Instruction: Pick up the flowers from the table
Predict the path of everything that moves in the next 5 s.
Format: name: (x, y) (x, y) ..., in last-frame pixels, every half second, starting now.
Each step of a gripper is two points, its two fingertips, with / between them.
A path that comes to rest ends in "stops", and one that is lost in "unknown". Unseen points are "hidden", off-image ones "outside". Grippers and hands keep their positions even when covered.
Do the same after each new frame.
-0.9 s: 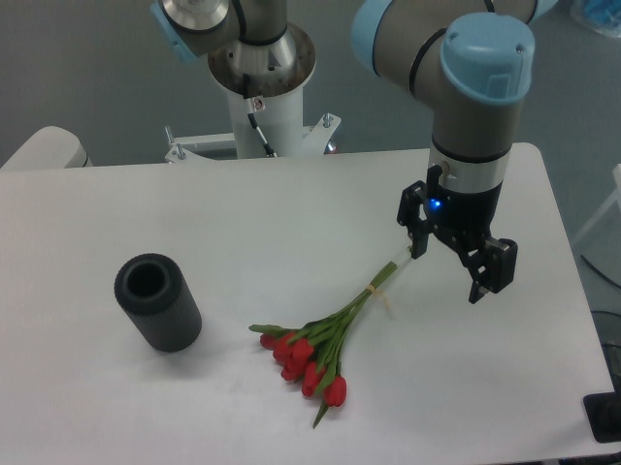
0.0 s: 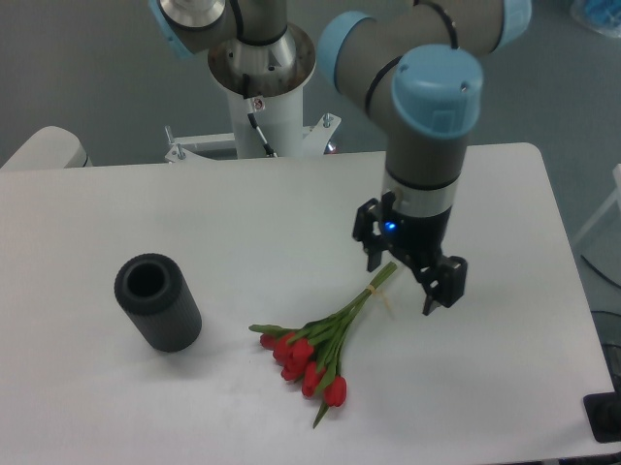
bouquet of red tulips: (324, 340) (324, 340) (324, 340) (324, 340) (324, 340) (324, 340) (324, 340) (324, 340) (319, 336) (301, 340) (283, 344)
gripper: (428, 309)/(376, 270) (372, 309)/(320, 279) (366, 315)/(317, 291) (360, 322)/(317, 293) (358, 326)/(316, 298) (356, 325)/(317, 297) (353, 332)/(313, 304) (348, 336)/(311, 309) (336, 333)/(323, 324) (336, 337)/(328, 331) (312, 346)/(302, 339)

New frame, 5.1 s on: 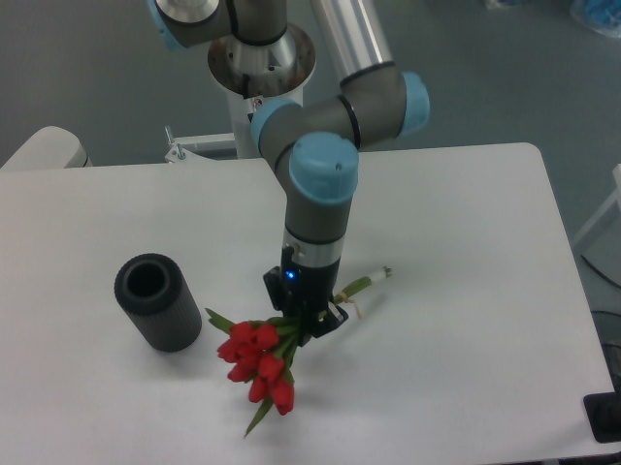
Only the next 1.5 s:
bouquet of red tulips: (278, 345) (248, 334) (218, 322) (187, 311)
gripper: (303, 341)/(294, 334) (253, 333)/(242, 325) (222, 312)/(210, 304) (221, 312)/(209, 303)

